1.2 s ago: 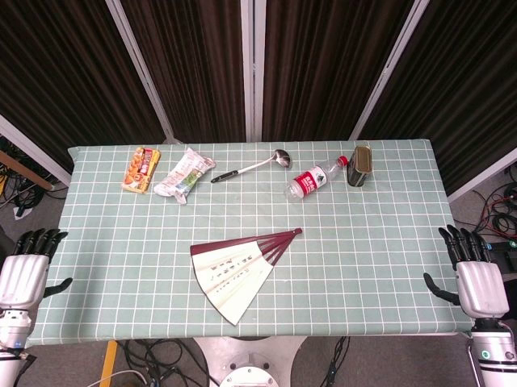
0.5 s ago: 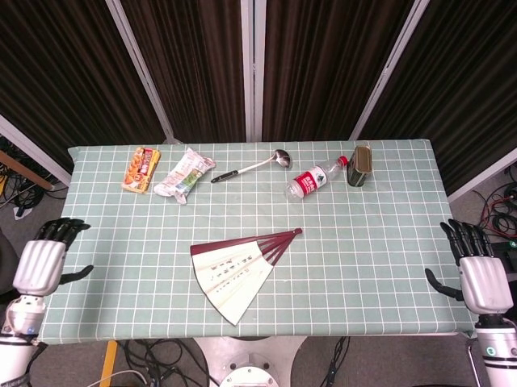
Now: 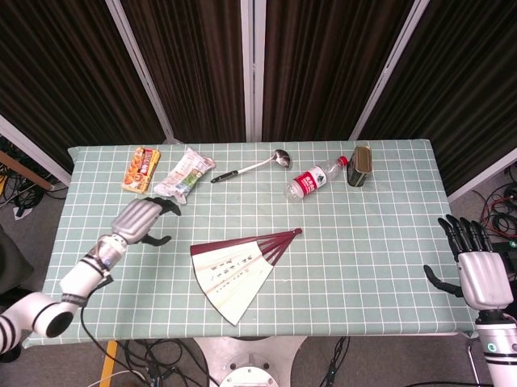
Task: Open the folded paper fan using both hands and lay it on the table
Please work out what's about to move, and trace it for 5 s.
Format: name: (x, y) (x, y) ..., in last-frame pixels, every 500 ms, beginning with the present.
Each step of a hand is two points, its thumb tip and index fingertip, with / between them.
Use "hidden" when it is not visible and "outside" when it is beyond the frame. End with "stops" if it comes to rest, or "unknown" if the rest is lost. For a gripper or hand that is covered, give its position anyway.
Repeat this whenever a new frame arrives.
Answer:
paper folding fan with dark red ribs: (238, 269) (238, 269) (238, 269) (238, 269) (238, 269) (238, 268) (230, 257) (208, 231) (213, 235) (227, 234) (225, 227)
left robot hand: (170, 238)/(179, 214) (212, 240)/(225, 219) (224, 243)/(240, 224) (231, 249)/(245, 232) (238, 251)/(249, 235) (242, 249)/(247, 235) (233, 242)/(233, 231) (207, 230)/(201, 222) (209, 232)/(203, 224) (224, 233)/(218, 225) (221, 230)/(214, 222)
right robot hand: (425, 266)/(439, 219) (427, 266)/(441, 219) (429, 267)/(444, 220) (433, 268)/(449, 221) (435, 269)/(453, 222) (436, 267)/(454, 221) (412, 268)/(423, 224) (354, 274)/(343, 235) (296, 260)/(281, 224) (256, 252)/(241, 217) (256, 230)/(246, 212)

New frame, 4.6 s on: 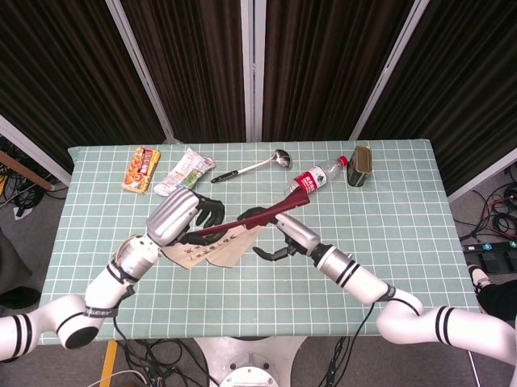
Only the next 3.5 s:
paper folding fan with dark red ribs: (227, 233) (225, 226) (225, 220) (245, 223) (259, 228) (252, 242) stops
left robot hand: (225, 233)/(218, 225) (220, 229)/(213, 221) (207, 230)/(199, 225) (197, 241)/(199, 232) (192, 254)/(201, 241) (198, 272)/(213, 251) (194, 282)/(221, 242) (191, 277)/(217, 230)
right robot hand: (254, 248)/(238, 219) (257, 226)/(248, 210) (275, 211)/(272, 194) (304, 213)/(300, 200) (330, 219)/(324, 209) (341, 241)/(332, 220) (351, 254)/(342, 216) (360, 256)/(354, 214)

